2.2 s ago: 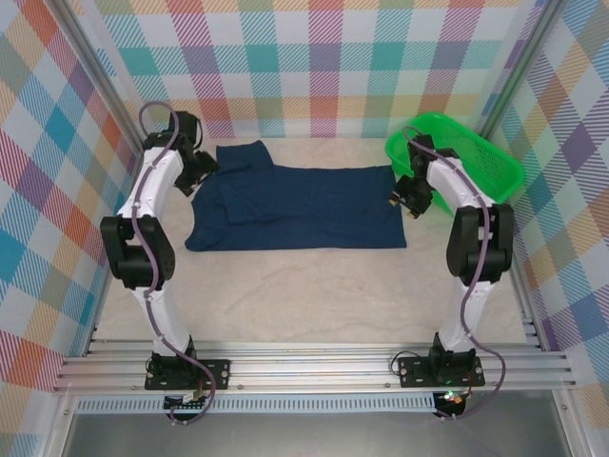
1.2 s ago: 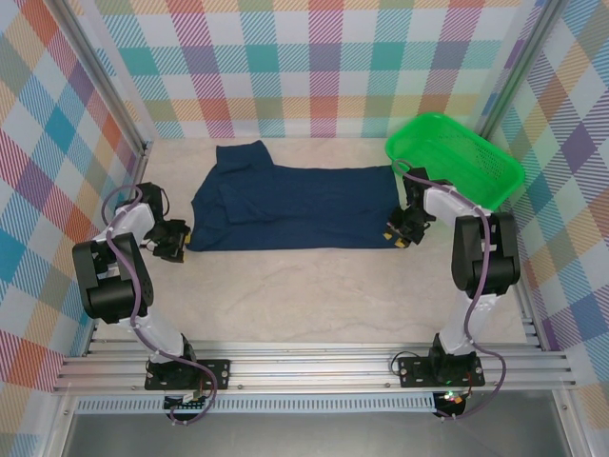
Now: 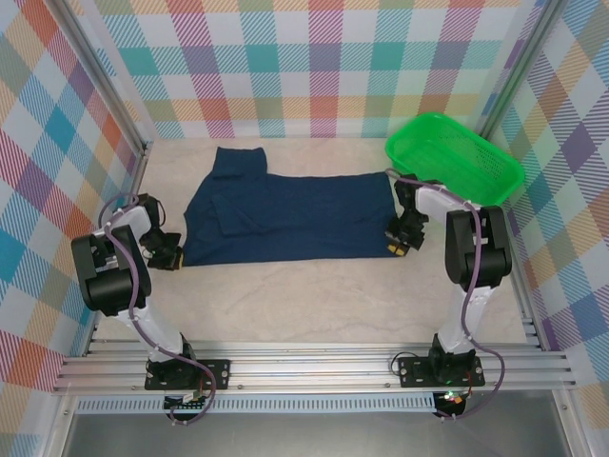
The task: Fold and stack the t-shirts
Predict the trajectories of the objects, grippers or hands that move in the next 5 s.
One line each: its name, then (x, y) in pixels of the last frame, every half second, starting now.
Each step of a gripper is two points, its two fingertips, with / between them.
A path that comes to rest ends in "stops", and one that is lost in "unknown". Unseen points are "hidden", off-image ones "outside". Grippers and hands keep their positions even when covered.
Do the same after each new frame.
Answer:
navy blue t-shirt: (285, 213) (287, 250) stops
robot's left gripper: (179, 267)/(179, 266) (172, 303)/(173, 302) (196, 275)/(206, 262) (219, 284)/(227, 273) (222, 274)/(229, 265) (223, 270)/(223, 270) (237, 238)/(237, 238) (265, 224)/(265, 224) (266, 231)/(272, 231) (214, 250)/(223, 245) (197, 273)/(200, 271)
robot's right gripper: (395, 252)/(397, 253) (403, 296)/(407, 299) (358, 249)/(370, 257) (336, 244)/(344, 249) (331, 243)/(339, 248) (330, 244)/(338, 249) (332, 245)/(341, 250) (335, 246)/(344, 252) (336, 248)/(345, 253) (364, 264)/(372, 271) (382, 285)/(389, 291)

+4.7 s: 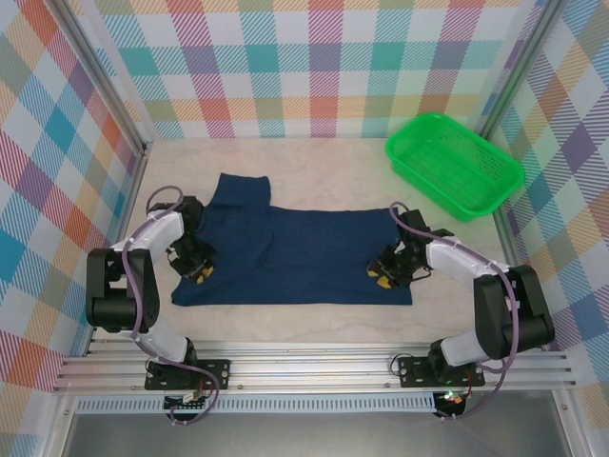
navy blue t-shirt: (287, 250) (287, 248) (289, 252) (290, 255) (289, 264) stops
robot's left gripper: (201, 279)/(206, 275) (191, 267)/(193, 265) (199, 259)/(206, 253) (205, 281)/(211, 275) (191, 299)/(199, 291) (202, 195)/(214, 184) (211, 188)/(223, 178) (215, 186)/(227, 177) (220, 186)/(233, 177) (220, 186)/(231, 180) (226, 186)/(226, 185)
robot's right gripper: (371, 274)/(378, 281) (383, 285)/(390, 291) (386, 266)/(395, 273) (385, 275)/(392, 281) (383, 293)/(394, 300) (395, 222)/(405, 229) (393, 218)/(402, 224) (396, 222)/(399, 225) (396, 224)/(396, 224) (391, 225)/(391, 225) (391, 225)/(391, 226)

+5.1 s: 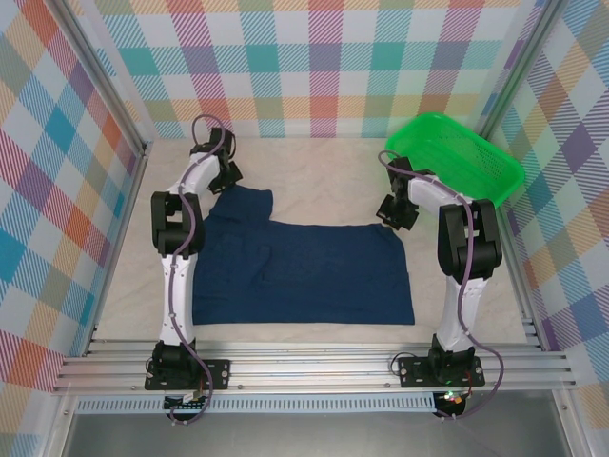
navy blue t-shirt: (288, 267) (288, 267) (289, 272) (291, 280) (291, 284) (290, 288) stops
robot's left gripper: (228, 185)/(228, 185) (223, 180)/(223, 180) (209, 210)/(209, 209) (178, 248)/(178, 248) (174, 282)/(174, 281) (172, 295)/(172, 295) (172, 298)/(172, 298) (170, 281)/(178, 270) (184, 252)/(193, 240) (188, 259)/(193, 252) (183, 265)/(183, 265)
robot's right gripper: (391, 225)/(391, 225) (386, 216)/(386, 216) (394, 231)/(394, 231) (404, 248)/(404, 248) (409, 264)/(409, 264) (410, 264)/(410, 264) (410, 265)/(410, 265) (410, 256)/(416, 260) (383, 261)/(387, 264) stops

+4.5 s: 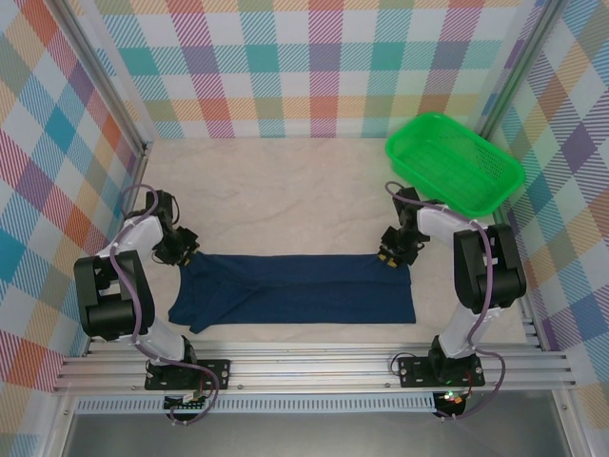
navy blue t-shirt: (290, 289) (290, 289) (290, 289) (290, 289) (290, 289) (290, 289) (290, 289) (290, 289) (307, 281) (315, 278) (315, 278)
robot's left gripper: (187, 259)/(193, 253) (183, 265)/(183, 265) (183, 279)/(190, 270) (181, 273)/(191, 259) (191, 272)/(191, 271) (188, 278)/(189, 277) (189, 288)/(195, 284) (193, 281)/(198, 277) (208, 277)/(213, 272) (217, 271)/(222, 267) (215, 275)/(221, 271)
robot's right gripper: (384, 259)/(388, 262) (385, 259)/(390, 263) (380, 252)/(386, 255) (374, 251)/(380, 255) (374, 248)/(379, 251) (374, 247)/(379, 250) (371, 247)/(377, 250) (375, 254)/(380, 257) (391, 246)/(393, 248) (392, 238)/(397, 242) (385, 237)/(391, 242)

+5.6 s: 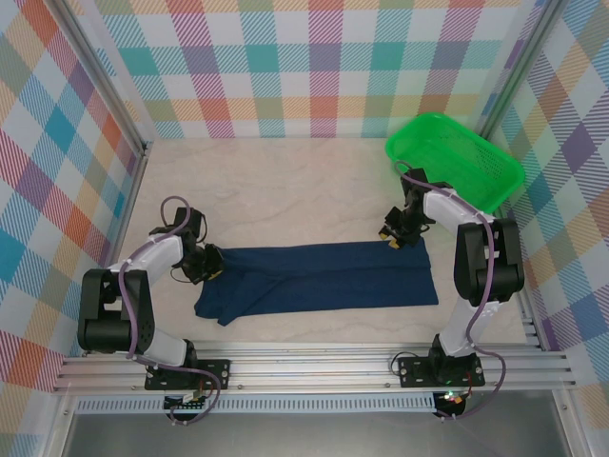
robot's left gripper: (217, 273)/(219, 272) (214, 277)/(219, 274) (216, 280)/(221, 277) (222, 278)/(222, 278) (219, 277)/(219, 277) (223, 291)/(223, 291) (224, 280)/(224, 280) (223, 261)/(223, 260) (222, 256)/(222, 256) (209, 264)/(219, 257) (242, 270)/(252, 264)
robot's right gripper: (384, 238)/(390, 243) (384, 239)/(389, 244) (383, 240)/(389, 245) (383, 240)/(389, 245) (370, 242)/(376, 247) (361, 246)/(367, 250) (360, 254)/(366, 257) (362, 256)/(368, 259) (362, 256)/(368, 259) (357, 250)/(366, 254) (327, 241)/(335, 244)

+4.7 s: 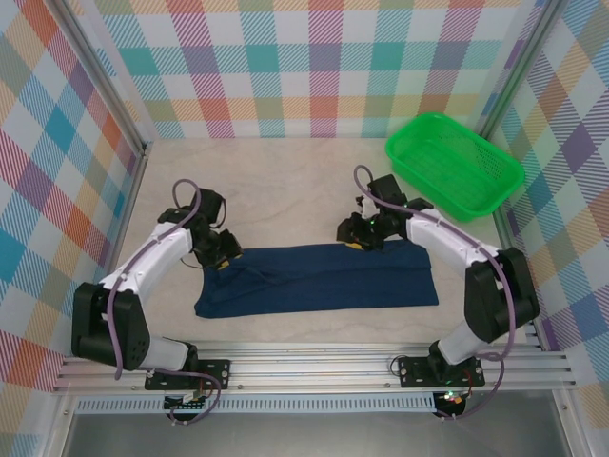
robot's left gripper: (228, 262)/(237, 256) (245, 273)/(254, 268) (254, 275)/(254, 275) (263, 295)/(263, 295) (267, 301)/(275, 296) (277, 292)/(291, 282) (282, 269)/(291, 266) (288, 275)/(299, 277) (287, 277)/(294, 280) (288, 268)/(289, 268) (285, 259)/(295, 263)
robot's right gripper: (338, 239)/(347, 243) (328, 241)/(336, 244) (328, 242)/(336, 245) (330, 246)/(338, 249) (333, 250)/(341, 253) (336, 253)/(344, 256) (339, 256)/(348, 260) (350, 255)/(358, 260) stops

